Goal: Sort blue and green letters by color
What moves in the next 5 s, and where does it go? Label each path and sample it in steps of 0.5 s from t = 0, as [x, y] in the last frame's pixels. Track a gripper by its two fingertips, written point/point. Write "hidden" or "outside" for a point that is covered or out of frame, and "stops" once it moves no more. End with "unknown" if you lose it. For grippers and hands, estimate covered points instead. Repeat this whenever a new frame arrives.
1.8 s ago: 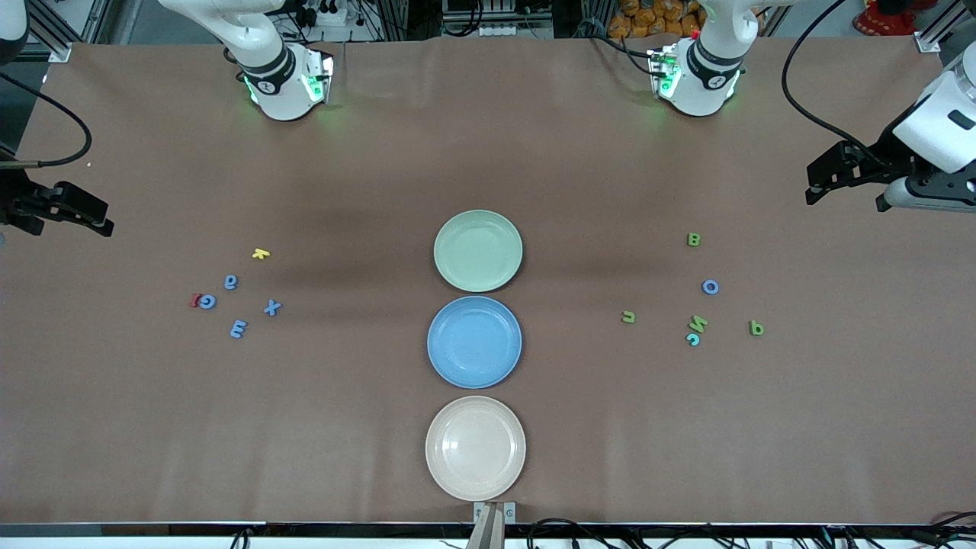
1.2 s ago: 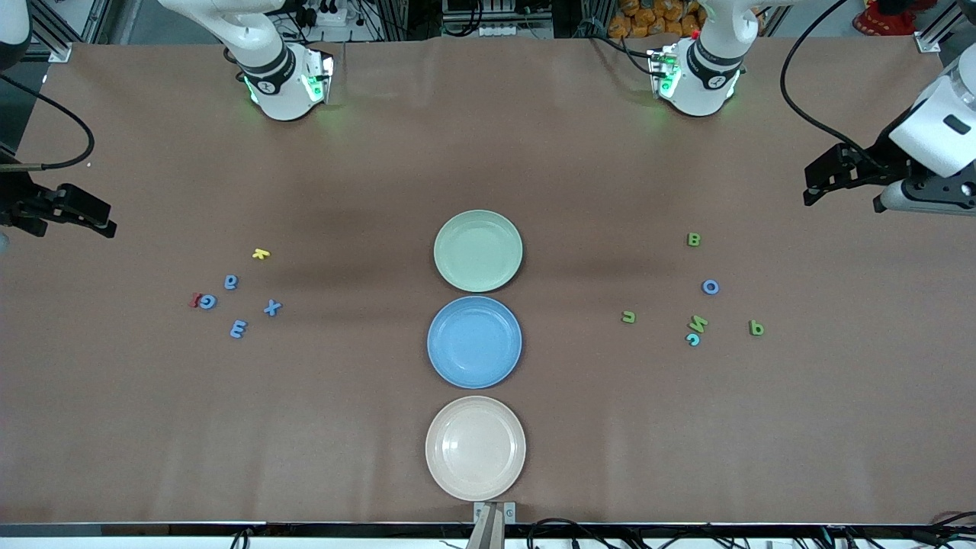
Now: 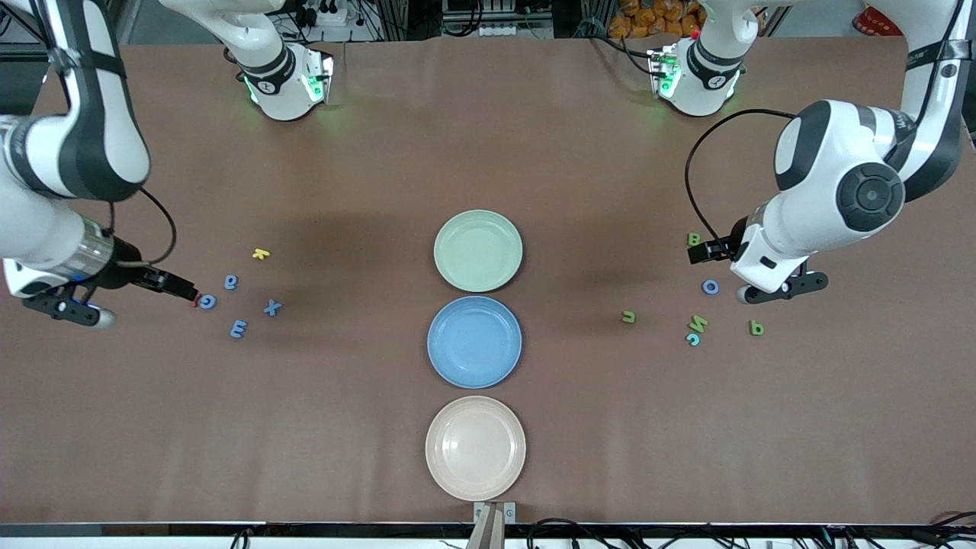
blue letter X: [271, 308] [271, 308] [271, 308] hidden hidden [271, 319] [279, 326] [320, 332] [392, 332] [446, 332] [455, 337]
robot's left gripper: [696, 259]/[742, 249] [689, 258]/[734, 251] [693, 256]/[736, 254] [683, 253]/[725, 254] [688, 250]/[723, 253] [686, 250]/[716, 253] [681, 248]/[708, 251] [679, 244]/[703, 247] [682, 245]/[701, 247] [686, 246]/[696, 247] [687, 257]/[698, 259]
robot's right gripper: [151, 283]/[193, 295] [206, 296]/[237, 317] [248, 301]/[275, 325] [264, 293]/[289, 316] [276, 300]/[287, 309] [274, 307]/[284, 314] [276, 315]/[286, 322] [318, 326]/[330, 331] [392, 313]/[406, 315] [450, 328]/[465, 328] [457, 326]/[476, 329]

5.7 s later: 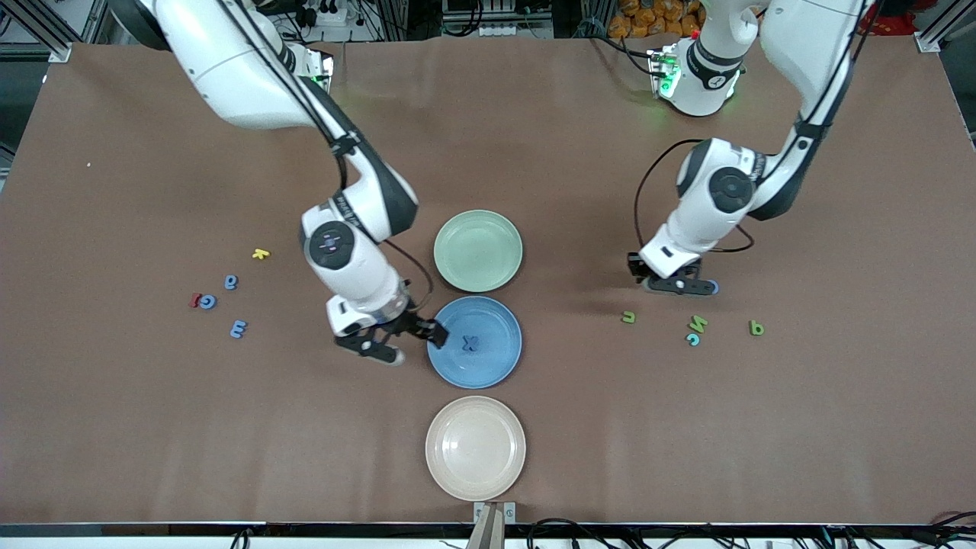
robot's left gripper: [637, 280]/[648, 281] [590, 277]/[601, 278] [544, 269]/[555, 269] [500, 263]/[511, 262] [476, 256]/[497, 252] [495, 270]/[535, 263] [572, 291]/[615, 293] [614, 310]/[657, 313] [622, 315]/[661, 319] [618, 317]/[653, 321] [618, 319]/[648, 323]
robot's right gripper: [399, 333]/[437, 345] [294, 333]/[333, 345] [203, 327]/[243, 341] [198, 331]/[234, 345] [221, 331]/[254, 344] [224, 327]/[255, 338] [232, 330]/[244, 334] [232, 330]/[244, 334] [230, 331]/[242, 335] [230, 337]/[243, 341] [275, 353]/[286, 358]

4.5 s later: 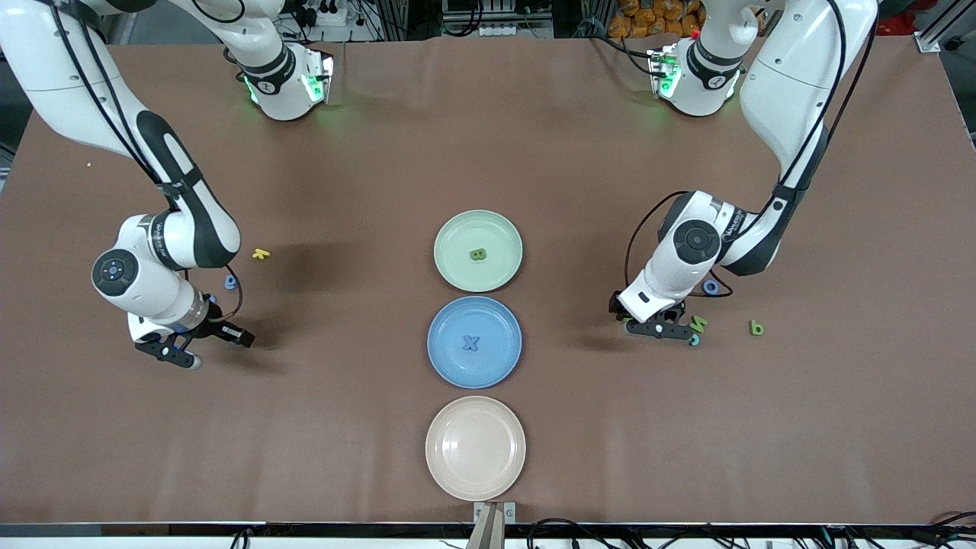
blue letter E: [239, 339] hidden hidden [427, 339] [469, 328] [483, 334] stops
robot's left gripper: [618, 317]/[653, 321] [618, 320]/[648, 323] [624, 322]/[641, 324] [627, 323]/[638, 325] [620, 324]/[631, 326] [604, 322]/[614, 324] [570, 307]/[581, 307] [525, 287]/[535, 287] [492, 263]/[502, 262] [482, 256]/[501, 253] [482, 262]/[519, 253]
robot's right gripper: [231, 337]/[243, 342] [276, 353]/[288, 359] [344, 351]/[356, 358] [416, 338]/[428, 344] [455, 327]/[468, 332] [464, 331]/[487, 339] [449, 339]/[479, 351] [380, 349]/[414, 361] [291, 341]/[328, 347] [218, 308]/[257, 310] [198, 281]/[237, 284]

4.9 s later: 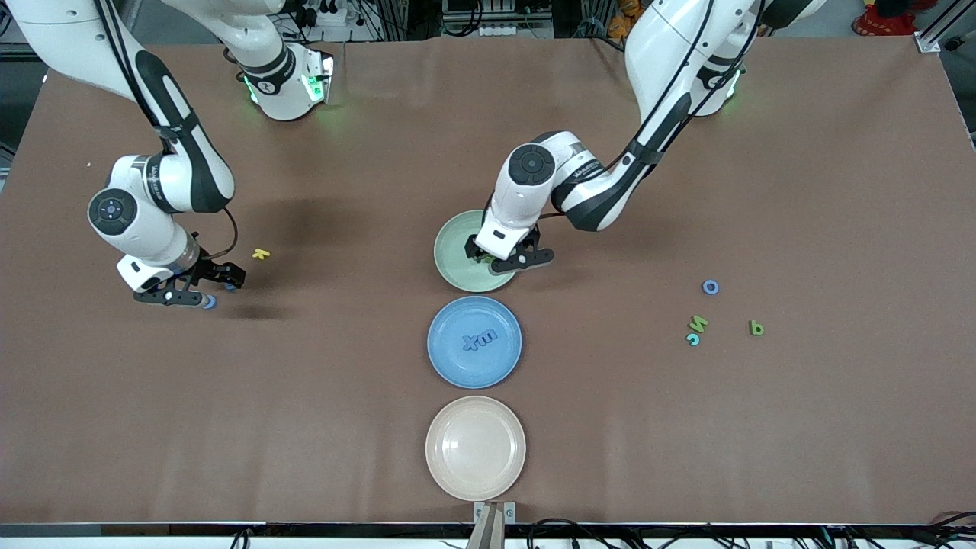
blue lowercase g: [230, 282] [230, 282] hidden hidden hidden hidden hidden hidden [453, 325] stops
robot's left gripper: [477, 258]/[514, 251] [520, 282]/[562, 279] [568, 293]/[611, 302] [630, 307]/[671, 321] [666, 311]/[707, 328] [690, 316]/[728, 331] [686, 316]/[720, 331] [686, 317]/[717, 330] [686, 318]/[716, 330] [689, 321]/[710, 330] [693, 325]/[707, 331]
robot's right gripper: [199, 283]/[238, 285] [203, 282]/[240, 285] [220, 286]/[236, 288] [221, 286]/[232, 287] [216, 294]/[226, 296] [256, 311]/[266, 314] [316, 335]/[326, 340] [390, 345]/[400, 349] [436, 326]/[446, 330] [450, 329]/[467, 335] [427, 331]/[462, 346]

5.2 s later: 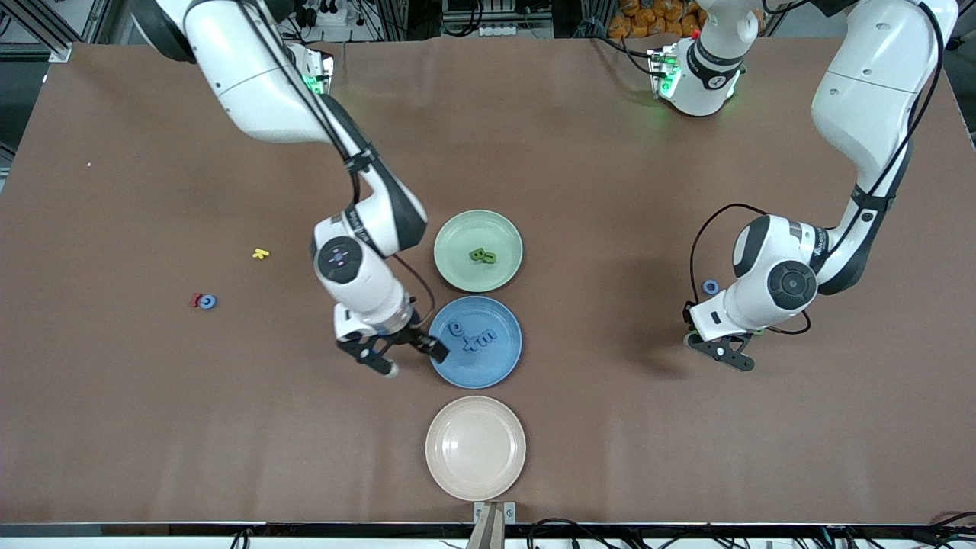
robot's left gripper: [692, 327]/[706, 333] [676, 325]/[690, 331] [624, 311]/[639, 315] [556, 285]/[572, 287] [520, 265]/[535, 266] [493, 255]/[508, 254] [478, 251]/[505, 249] [495, 263]/[536, 261] [542, 288]/[587, 293] [614, 305]/[657, 319] [682, 313]/[726, 323]
robot's right gripper: [409, 339]/[442, 358] [318, 355]/[345, 382] [226, 346]/[242, 381] [167, 305]/[175, 343] [180, 295]/[180, 334] [190, 285]/[188, 322] [209, 285]/[205, 322] [213, 282]/[209, 318] [212, 290]/[211, 311] [212, 294]/[212, 308] [230, 306]/[236, 318]

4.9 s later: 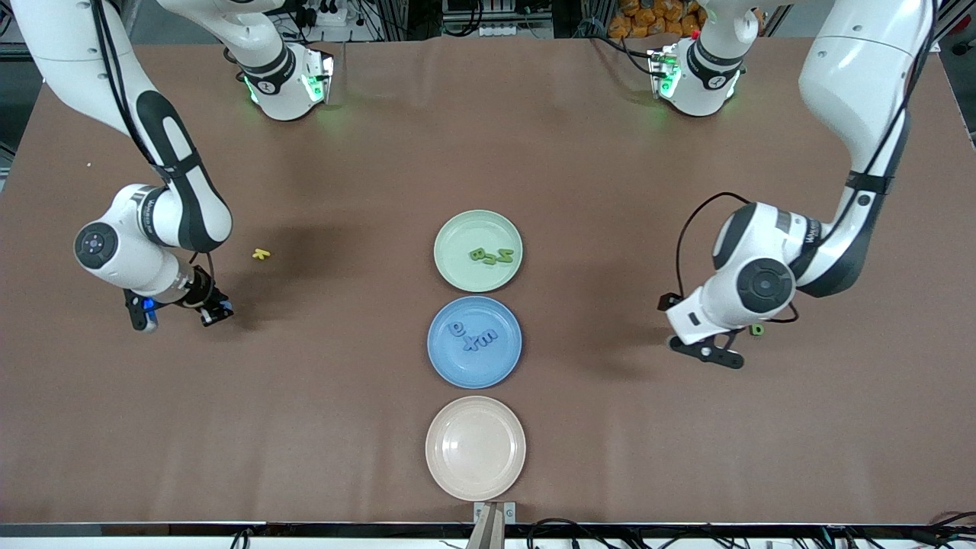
round blue letter G: [223, 307] hidden [336, 334] hidden hidden hidden [465, 339] stops
robot's left gripper: [670, 312]/[713, 324] [713, 318]/[754, 321] [729, 330]/[760, 329] [732, 332]/[762, 331] [738, 331]/[766, 329] [741, 330]/[771, 329] [740, 328]/[766, 327] [747, 328]/[759, 328] [732, 331]/[744, 332] [691, 328]/[704, 329] [612, 305]/[624, 304]
robot's right gripper: [224, 301]/[229, 314] [273, 319]/[285, 327] [341, 332]/[357, 332] [414, 344]/[430, 341] [449, 339]/[464, 334] [441, 341]/[478, 328] [382, 361]/[423, 354] [306, 376]/[347, 375] [237, 371]/[278, 373] [180, 340]/[225, 345] [122, 289]/[175, 298]

